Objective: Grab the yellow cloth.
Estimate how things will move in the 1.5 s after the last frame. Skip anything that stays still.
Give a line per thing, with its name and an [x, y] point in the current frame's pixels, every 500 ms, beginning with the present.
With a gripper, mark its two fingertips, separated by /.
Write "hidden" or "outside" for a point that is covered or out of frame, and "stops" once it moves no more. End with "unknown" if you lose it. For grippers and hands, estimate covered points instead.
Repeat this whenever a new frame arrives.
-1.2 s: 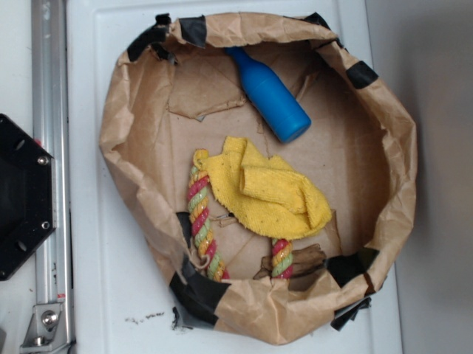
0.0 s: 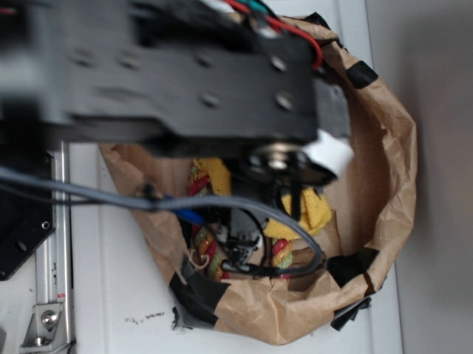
yellow cloth: [267, 191] hidden [263, 184] [262, 181]
black robot gripper: [218, 140]/[292, 153] [230, 179]/[291, 195] [255, 169]/[271, 173] [253, 172]/[268, 176]

